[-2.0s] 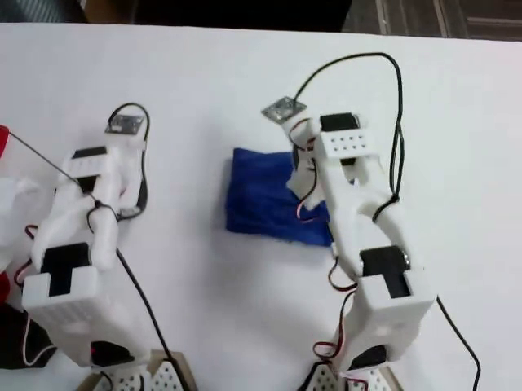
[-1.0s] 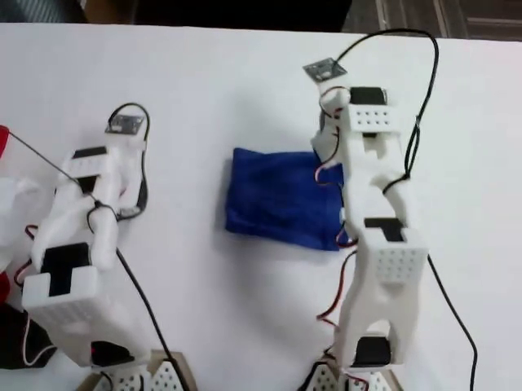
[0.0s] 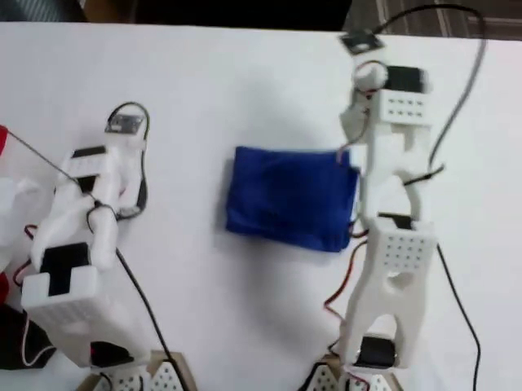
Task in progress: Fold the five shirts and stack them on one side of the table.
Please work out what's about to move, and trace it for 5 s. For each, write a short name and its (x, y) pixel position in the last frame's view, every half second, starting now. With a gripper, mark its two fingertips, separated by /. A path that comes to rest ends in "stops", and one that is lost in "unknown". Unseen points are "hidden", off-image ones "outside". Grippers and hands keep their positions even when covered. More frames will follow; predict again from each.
right gripper: (360, 152)/(368, 142) (351, 176)/(360, 167) (348, 179)/(357, 170) (348, 167)/(357, 159) (344, 163)/(353, 154) (334, 173)/(344, 162) (324, 182)/(334, 169) (320, 189)/(330, 177) (323, 193)/(332, 184) (327, 198)/(334, 192) (332, 194)/(338, 189)

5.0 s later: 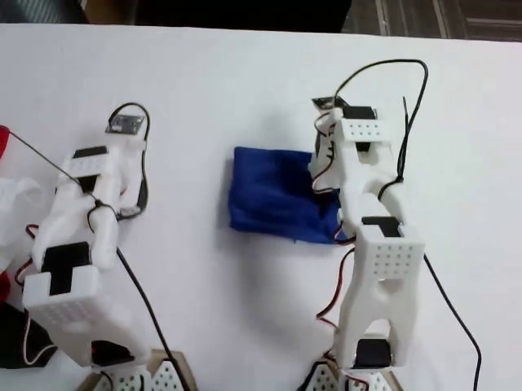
folded blue shirt: (294, 195) (373, 193) (423, 176) (432, 175) stops
left gripper: (117, 213)/(127, 213) (117, 213)/(127, 213) (117, 213)/(127, 213) (117, 213)/(127, 213) (116, 210)/(125, 213) outside outside outside outside (23, 187)/(29, 205) outside
right gripper: (332, 194)/(338, 189) (410, 190)/(417, 185) (463, 178)/(470, 173) (466, 181)/(473, 174) (445, 167)/(456, 156) (390, 171)/(401, 159) (370, 216)/(380, 204) (368, 261)/(378, 249) (365, 268)/(375, 256) stops

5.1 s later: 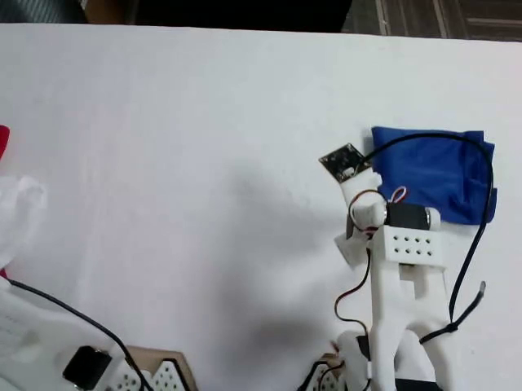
white shirt: (15, 218) (27, 214) (76, 206) (192, 208) (186, 230) (185, 229) (183, 227) (181, 224) (177, 222) stops
left gripper: outside outside (82, 183)/(87, 188) (130, 190)/(145, 200) (120, 210)/(149, 226) (135, 223)/(161, 237) (143, 227)/(167, 243) (151, 231)/(173, 250) (137, 227)/(156, 240) (130, 222)/(150, 235) (131, 224)/(152, 239)
right gripper: (365, 267)/(374, 255) (364, 265)/(373, 253) (362, 266)/(372, 254) (356, 272)/(366, 260) (336, 260)/(346, 247) (308, 238)/(319, 226) (301, 236)/(311, 224) (293, 233)/(303, 221) stops

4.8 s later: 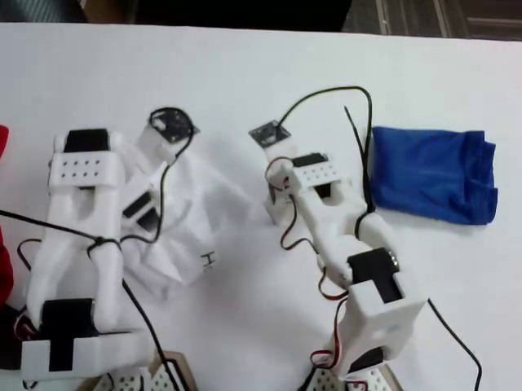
white shirt: (176, 222) (177, 222) (176, 222) (177, 222) (174, 221) (172, 220) (157, 218) (125, 217) (99, 222) (88, 229) (107, 215)
left gripper: (128, 218)/(149, 233) (135, 232)/(155, 249) (122, 195)/(130, 200) (133, 224)/(158, 244) (125, 222)/(149, 237) (123, 219)/(137, 228) (119, 214)/(126, 219) outside outside outside outside
right gripper: (291, 233)/(302, 221) (291, 233)/(302, 221) (291, 233)/(302, 221) (291, 233)/(302, 221) (291, 233)/(302, 221) (291, 233)/(302, 221) (288, 225)/(298, 212) (279, 204)/(290, 192) (238, 218)/(247, 206) (197, 248)/(206, 236) (211, 232)/(218, 222)

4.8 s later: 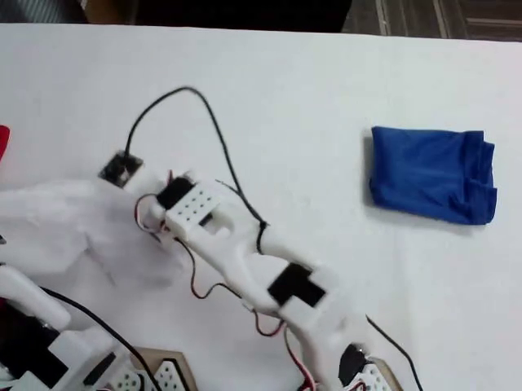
white shirt: (85, 231) (140, 191) (206, 138) (223, 160) (223, 165) (223, 165) (221, 156) (220, 152) (220, 155) (218, 154) (214, 153)
left gripper: outside outside (63, 174)/(69, 178) (96, 191)/(102, 195) stops
right gripper: (186, 257)/(193, 247) (249, 194)/(255, 186) (322, 126)/(328, 121) (325, 153)/(331, 147) (329, 166)/(338, 156) (304, 219)/(315, 206) (296, 198)/(307, 183) (296, 170)/(307, 154) (295, 200)/(306, 182) (293, 192)/(304, 175) (290, 171)/(301, 157)

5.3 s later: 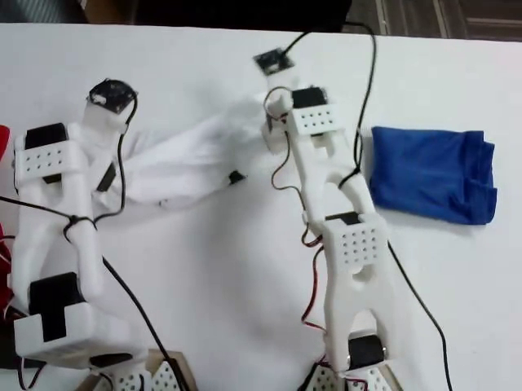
white shirt: (212, 152) (214, 152) (214, 152) (214, 152) (214, 152) (219, 154) (232, 171) (239, 191) stops
left gripper: (97, 191)/(103, 195) (97, 191)/(103, 195) (97, 191)/(103, 195) (97, 191)/(103, 195) (97, 191)/(103, 195) (99, 199)/(105, 203) (107, 230)/(113, 234) (115, 257)/(121, 261) stops
right gripper: (289, 159)/(299, 146) (297, 157)/(307, 143) (297, 169)/(307, 155) (296, 168)/(303, 160) (307, 161)/(312, 155) (328, 165)/(334, 159) (343, 221)/(349, 216) (348, 280)/(353, 274) (352, 277)/(358, 271) (348, 270)/(354, 264) (354, 262)/(360, 257)

